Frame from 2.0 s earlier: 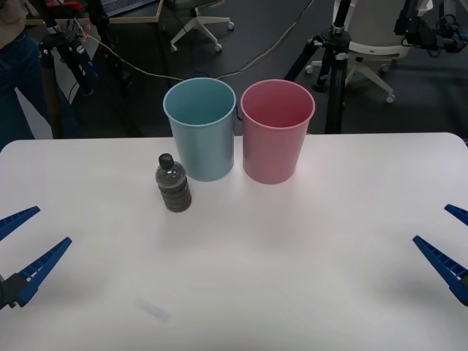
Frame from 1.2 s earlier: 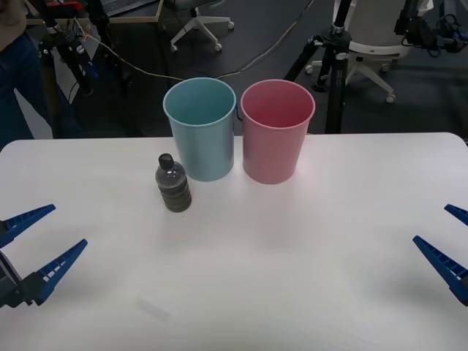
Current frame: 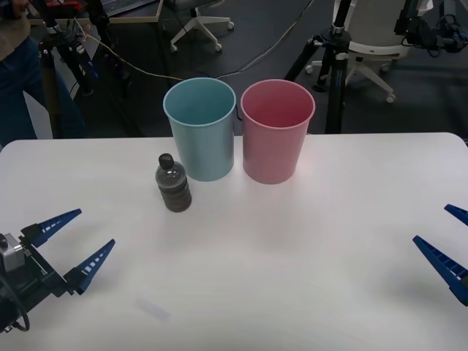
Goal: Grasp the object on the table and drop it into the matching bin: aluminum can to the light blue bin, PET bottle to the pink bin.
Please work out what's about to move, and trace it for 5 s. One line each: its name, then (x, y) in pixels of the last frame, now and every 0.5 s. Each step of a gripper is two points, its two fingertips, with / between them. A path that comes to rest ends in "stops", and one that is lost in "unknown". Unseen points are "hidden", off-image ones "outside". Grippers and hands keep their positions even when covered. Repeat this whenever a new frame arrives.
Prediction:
robot's left gripper: (110, 241)/(79, 213) (125, 226)/(94, 200) (141, 211)/(113, 189) (161, 211)/(134, 188) (173, 208)/(146, 183) (180, 205)/(153, 180) (188, 200)/(160, 175) (195, 196)/(168, 173) (195, 191)/(167, 168) (191, 185)/(176, 173) (186, 184)/(179, 179)

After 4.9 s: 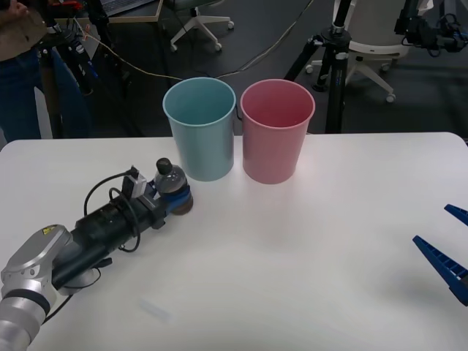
clear plastic bottle with black cap: (174, 188) (161, 197) (144, 201) (145, 200) (154, 193) (166, 174) (180, 131) (202, 90) (236, 64) (264, 49) (272, 52)
robot's left gripper: (186, 183)/(180, 178) (174, 192)/(168, 186) (158, 196)/(151, 190) (158, 195)/(151, 190) (178, 188)/(170, 181) (182, 177)/(174, 170) (196, 139)/(188, 131) (224, 90)/(216, 82) (260, 67)/(252, 59) (287, 47)/(278, 41) (296, 44)/(287, 39)

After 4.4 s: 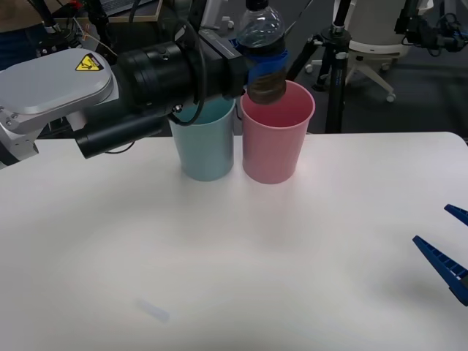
clear plastic bottle with black cap: (263, 48) (271, 51) (279, 54) (284, 66) (276, 114) (276, 134) stops
robot's left gripper: (282, 50)/(274, 43) (295, 44)/(286, 39) (300, 55)/(292, 50) (299, 57)/(291, 51) (307, 60)/(283, 46) (318, 64)/(280, 40) (318, 63)/(281, 35) (307, 59)/(270, 28) (277, 64)/(243, 29) (218, 70)/(190, 33) (164, 87)/(140, 51)

